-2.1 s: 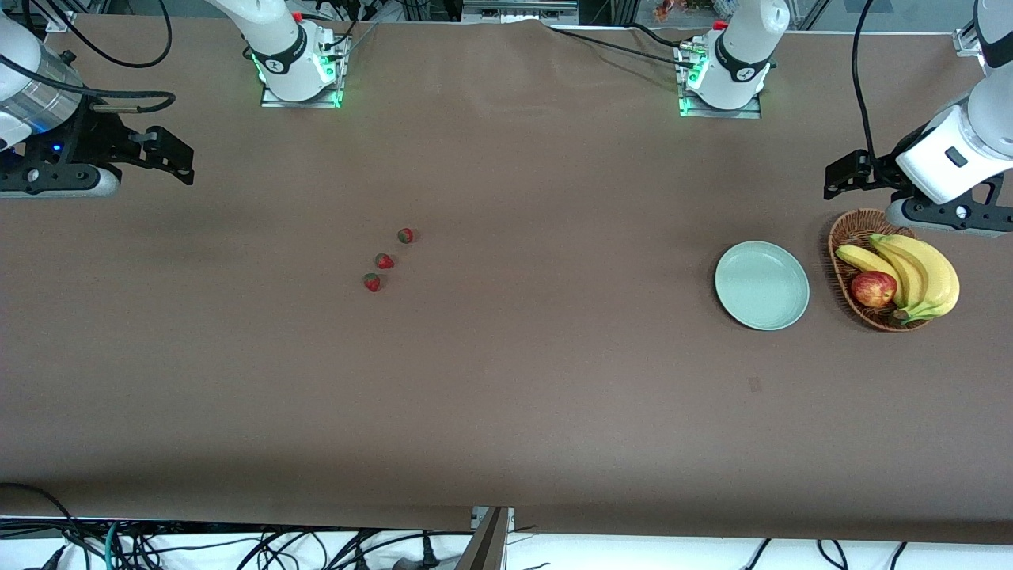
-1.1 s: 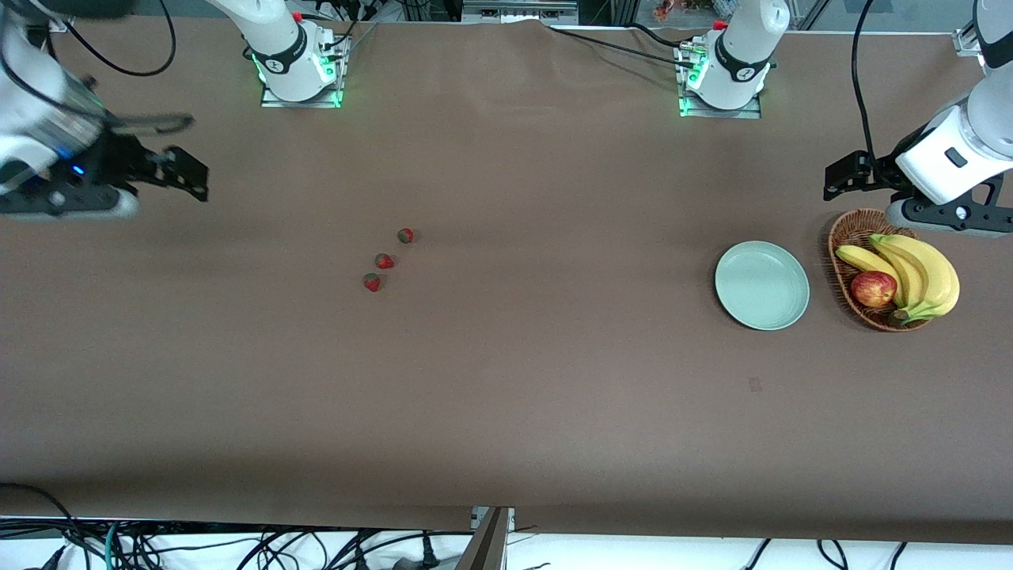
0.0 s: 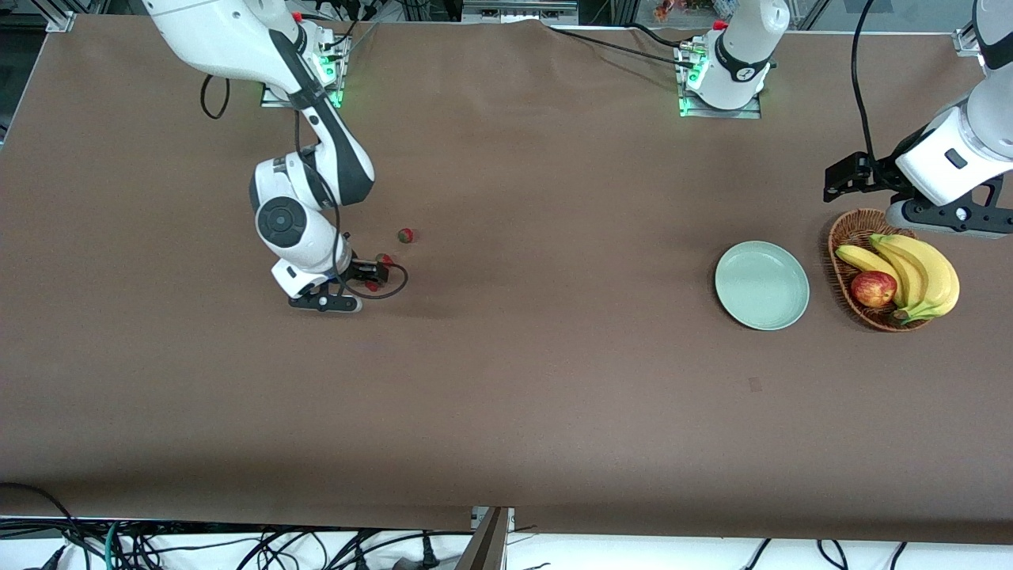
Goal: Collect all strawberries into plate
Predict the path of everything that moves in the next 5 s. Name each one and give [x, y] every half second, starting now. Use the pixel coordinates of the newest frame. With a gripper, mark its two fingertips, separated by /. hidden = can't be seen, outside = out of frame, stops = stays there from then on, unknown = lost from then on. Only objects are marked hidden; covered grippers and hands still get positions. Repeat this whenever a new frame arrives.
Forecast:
red strawberry: [372, 282] [372, 282] [372, 282] hidden [517, 282] [616, 278] [664, 303] [674, 318] [661, 318] stops
robot's left gripper: [827, 196]/[888, 203] [827, 196]/[888, 203] [827, 196]/[888, 203] [825, 199]/[886, 206] [817, 215]/[874, 219] [806, 227]/[861, 230] [788, 237]/[840, 240] [695, 255]/[741, 254] [656, 296]/[696, 293] [646, 317]/[685, 312] [642, 320]/[672, 314]
robot's right gripper: [337, 279]/[377, 282] [361, 279]/[394, 283] [368, 283]/[387, 286] [395, 289]/[409, 290] [524, 285]/[538, 288] [602, 269]/[617, 273] [543, 292]/[579, 305] [400, 311]/[442, 317] [351, 278]/[389, 285] [365, 252]/[398, 260] [375, 254]/[394, 258]

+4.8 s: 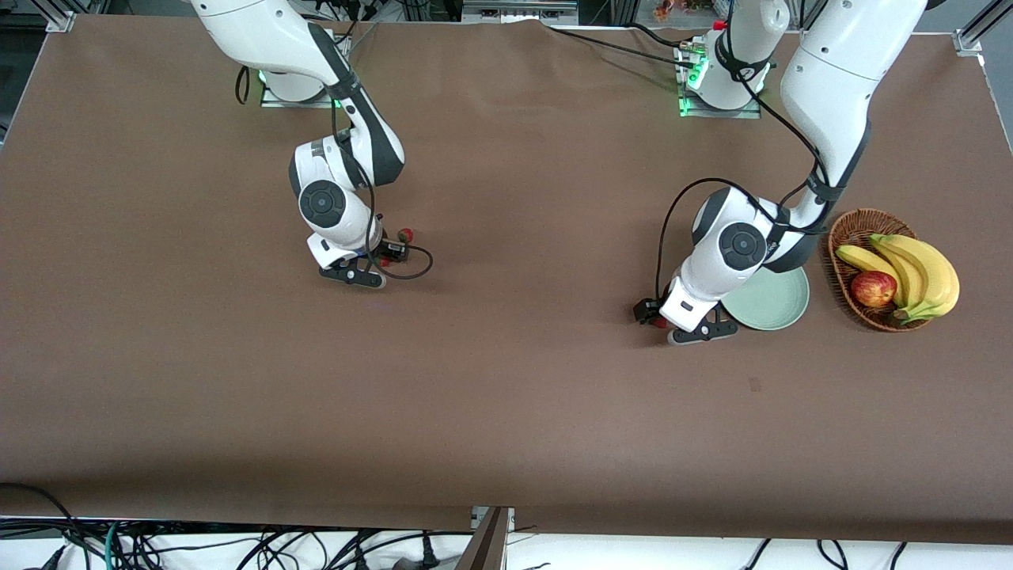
red strawberry: [660, 318] hidden hidden hidden hidden hidden hidden [787, 287] stops
red strawberry: [385, 261] [385, 261] hidden [543, 288] [597, 281] [629, 269] [628, 269] [627, 269] hidden hidden hidden
robot's left gripper: [642, 320]/[678, 313] [651, 321]/[665, 318] [691, 320]/[706, 318] [796, 289]/[811, 290] [787, 278]/[801, 280] [781, 280]/[814, 284] [740, 278]/[783, 279] [641, 267]/[681, 262] [622, 278]/[659, 268] [617, 274]/[643, 265] [627, 272]/[640, 267]
robot's right gripper: [370, 252]/[397, 258] [379, 258]/[392, 261] [419, 279]/[433, 282] [536, 283]/[548, 289] [592, 268]/[609, 276] [528, 273]/[562, 288] [410, 274]/[447, 284] [386, 247]/[420, 256] [399, 231]/[429, 239] [412, 232]/[420, 234] [413, 233]/[419, 234]

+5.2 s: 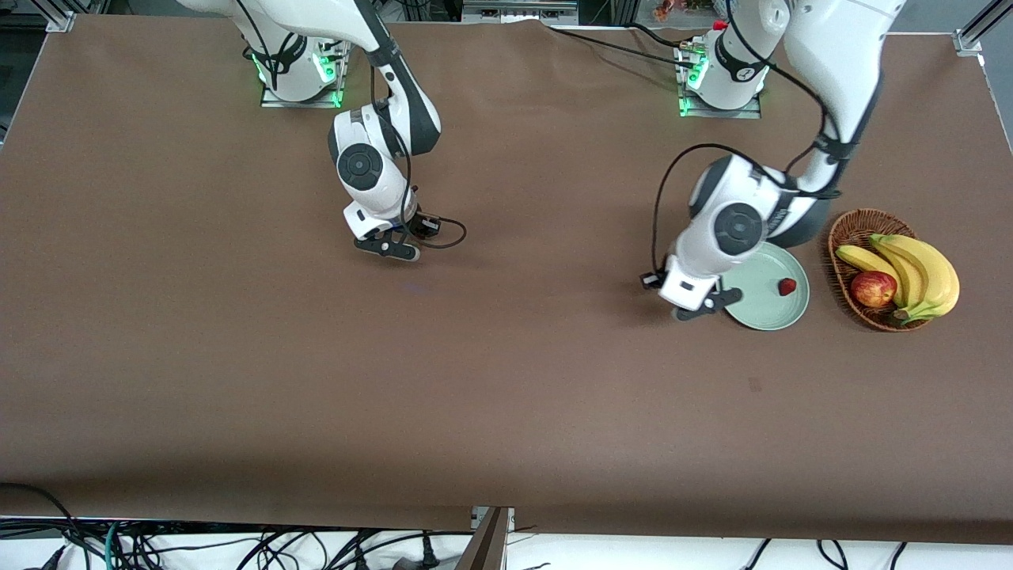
red strawberry: hidden hidden [518, 275] hidden hidden [597, 285] [597, 285] hidden hidden hidden hidden
robot's left gripper: [653, 283]/[666, 278] [758, 281]/[773, 279] [767, 280]/[781, 279] [758, 285]/[790, 283] [761, 280]/[802, 279] [702, 281]/[743, 277] [610, 279]/[651, 269] [583, 295]/[620, 281] [580, 292]/[608, 281] [592, 290]/[604, 284] [664, 296]/[679, 291]
robot's right gripper: [415, 234]/[421, 236] [436, 248]/[442, 249] [511, 266]/[517, 268] [588, 268]/[594, 270] [607, 264]/[624, 274] [512, 287]/[548, 306] [354, 293]/[400, 307] [262, 270]/[313, 278] [196, 211]/[251, 214] [168, 208]/[226, 208] [135, 205]/[198, 205]

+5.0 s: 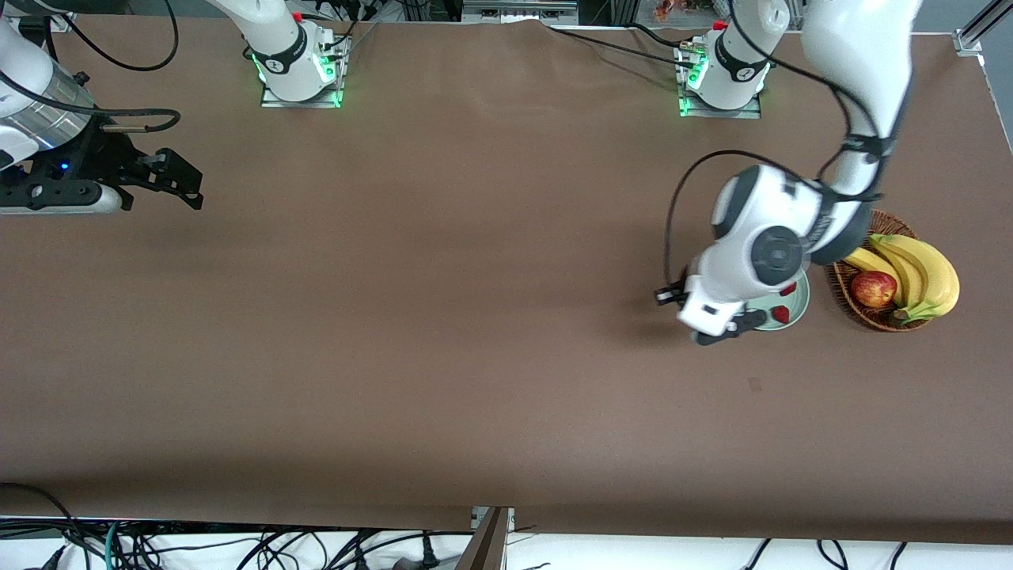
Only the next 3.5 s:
robot's left gripper: [669, 295]/[684, 290] [755, 285]/[770, 283] [740, 282]/[756, 280] [745, 290]/[788, 287] [790, 247]/[842, 248] [810, 215]/[866, 218] [815, 207]/[873, 209] [824, 208]/[883, 211]
robot's right gripper: [134, 205]/[198, 205] [133, 203]/[197, 202] [137, 209]/[199, 210] [152, 208]/[213, 208] [153, 207]/[214, 206] [149, 215]/[211, 214] [147, 222]/[209, 220] [147, 224]/[209, 222]

